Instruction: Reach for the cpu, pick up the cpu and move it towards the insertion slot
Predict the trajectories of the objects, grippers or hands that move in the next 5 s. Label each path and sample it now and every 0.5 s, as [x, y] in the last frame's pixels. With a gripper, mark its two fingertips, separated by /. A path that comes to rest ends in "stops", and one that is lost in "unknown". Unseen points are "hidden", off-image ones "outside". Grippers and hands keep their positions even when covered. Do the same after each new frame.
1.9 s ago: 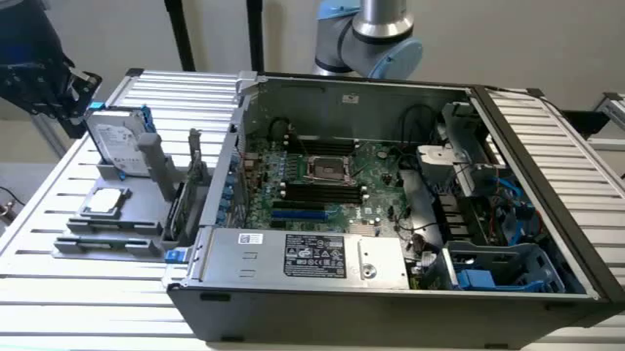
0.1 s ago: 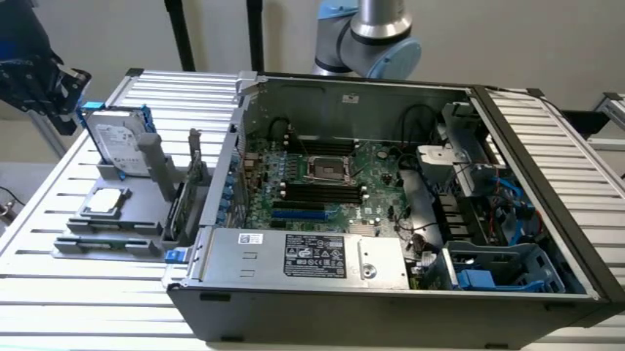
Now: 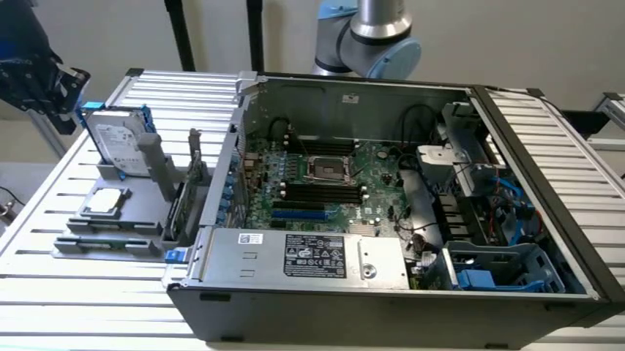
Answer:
gripper: [70, 132]/[69, 132] [68, 129]/[67, 129] [67, 128]/[67, 128] [67, 128]/[66, 128] [67, 128]/[66, 128] [70, 128]/[64, 128] [78, 128]/[55, 127] [83, 127]/[48, 126] [87, 130]/[47, 129] [89, 135]/[50, 134] [91, 141]/[53, 140]

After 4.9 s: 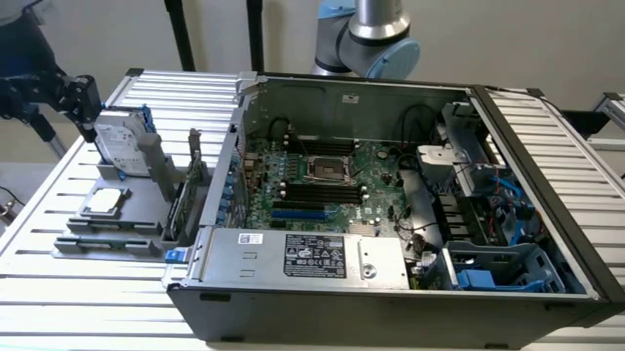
gripper: [91, 139]/[52, 139] [93, 145]/[54, 145] [94, 152]/[56, 151] [97, 157]/[59, 157] [100, 162]/[63, 162] [103, 167]/[66, 166] [106, 172]/[70, 171] [109, 176]/[73, 175] [112, 180]/[76, 180] [113, 185]/[78, 185] [115, 190]/[80, 189]

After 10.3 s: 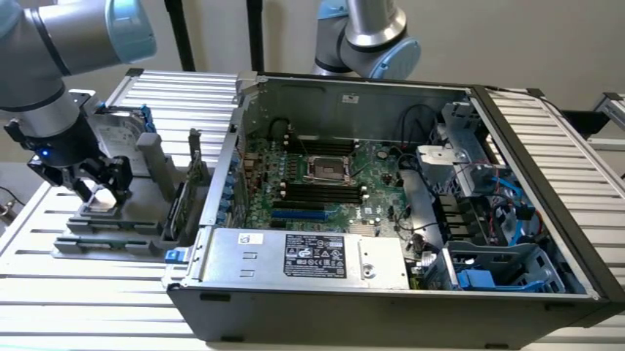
silver square CPU: [104, 201] [104, 201] [103, 200] [102, 198] [96, 190] [89, 180] [83, 171] [78, 162] [80, 152] [86, 141] [96, 130]
gripper: [122, 201]/[90, 200] [121, 201]/[91, 200] [119, 201]/[93, 200] [117, 199]/[91, 198] [113, 193]/[86, 191] [108, 184]/[80, 183] [102, 175]/[74, 174] [98, 165]/[69, 164] [98, 155]/[67, 153] [107, 144]/[75, 142] [117, 132]/[84, 130]

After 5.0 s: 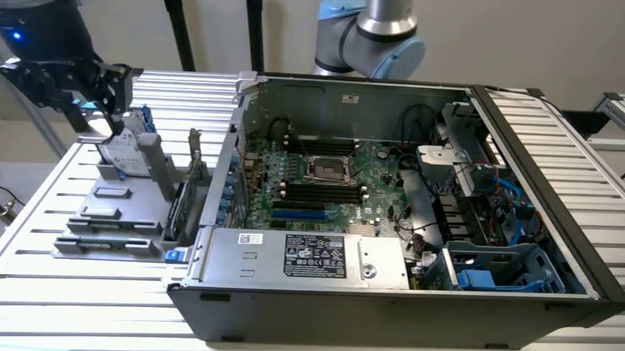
silver square CPU: [96, 130] [109, 122] [125, 117] [143, 115] [160, 113] [178, 112] [195, 112] [212, 111] [229, 111] [245, 111] [262, 111]
gripper: [117, 132]/[84, 130] [130, 124]/[97, 121] [146, 119]/[113, 117] [163, 116]/[130, 114] [180, 114]/[147, 112] [197, 113]/[164, 111] [213, 113]/[181, 111] [230, 113]/[198, 111] [246, 113]/[214, 111] [262, 113]/[231, 111] [278, 114]/[247, 112]

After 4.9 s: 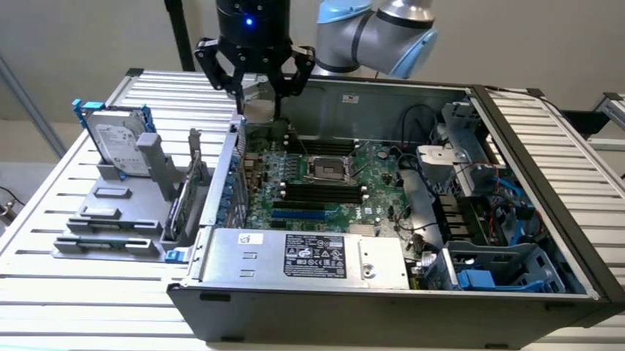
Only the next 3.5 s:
silver square CPU: [259, 111] [275, 112] [289, 111] [302, 108] [314, 105] [325, 103] [334, 102] [343, 101]
gripper: [275, 114]/[244, 112] [291, 114]/[260, 112] [307, 114]/[276, 112] [319, 111]/[289, 109] [329, 107]/[300, 105] [341, 105]/[312, 103] [353, 104]/[324, 102] [356, 104]/[328, 102]

